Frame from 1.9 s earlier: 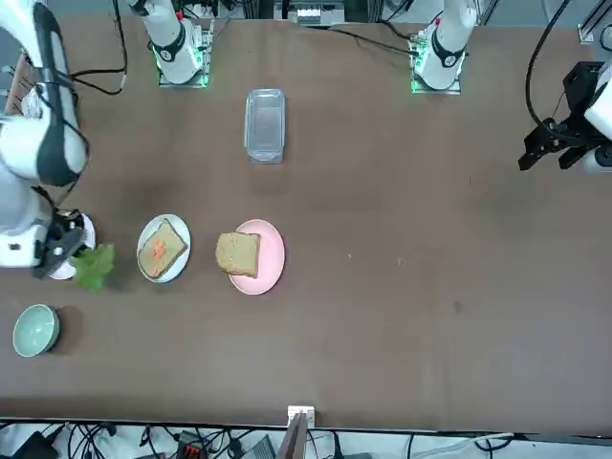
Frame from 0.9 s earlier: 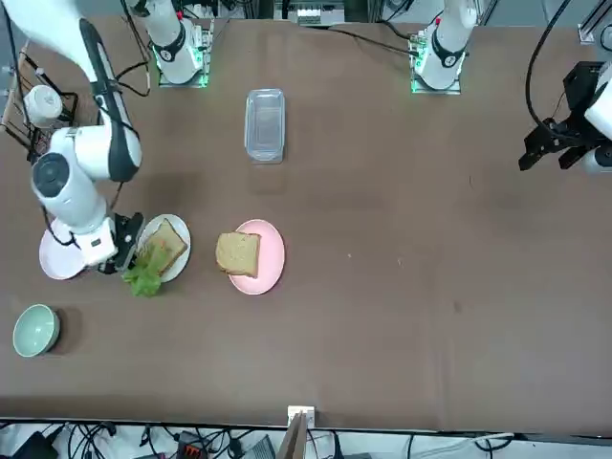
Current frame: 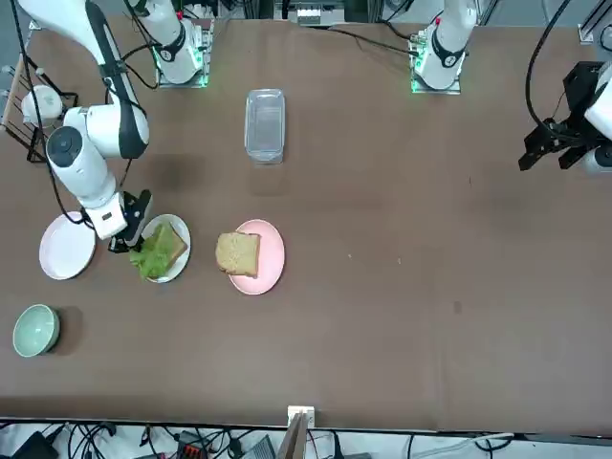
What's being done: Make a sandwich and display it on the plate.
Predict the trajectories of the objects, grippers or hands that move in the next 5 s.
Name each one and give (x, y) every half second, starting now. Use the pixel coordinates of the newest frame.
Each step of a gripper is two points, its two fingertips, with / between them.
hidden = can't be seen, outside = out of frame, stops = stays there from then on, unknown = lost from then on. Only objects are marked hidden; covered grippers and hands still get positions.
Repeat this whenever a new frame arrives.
left gripper: (140, 248)/(137, 251) (144, 247)/(142, 250) (145, 248)/(142, 251) (140, 247)/(134, 257) (144, 246)/(137, 255) (165, 242)/(158, 246) (186, 237)/(178, 237) (207, 242)/(200, 238) (220, 251)/(215, 245) (226, 251)/(221, 247) (229, 251)/(225, 248)

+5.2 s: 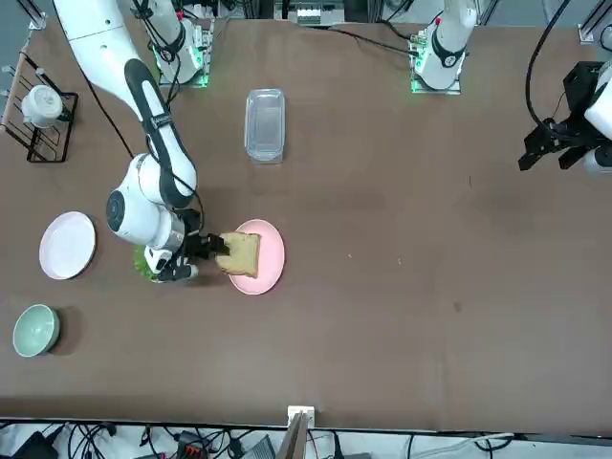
plain bread slice: (238, 253) (238, 253) (238, 253) (238, 254) (231, 253) (206, 248) (181, 243) (165, 239) (158, 236) (151, 234) (151, 232)
left gripper: (229, 251)/(225, 248) (229, 252)/(225, 249) (229, 253)/(226, 250) (228, 254)/(225, 251) (220, 254)/(218, 252) (193, 248)/(191, 248) (166, 243)/(164, 245) (150, 240)/(147, 243) (144, 239)/(141, 243) (137, 239)/(134, 244) (138, 239)/(135, 243)

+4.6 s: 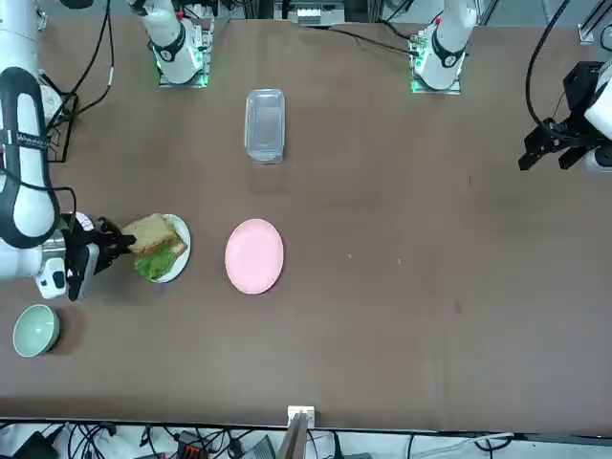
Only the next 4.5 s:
left gripper: (136, 239)/(133, 244) (139, 238)/(136, 243) (140, 239)/(137, 244) (139, 240)/(135, 255) (137, 241)/(130, 259) (131, 242)/(120, 269) (110, 242)/(93, 270) (81, 230)/(53, 252) (82, 204)/(47, 215) (88, 188)/(50, 194)

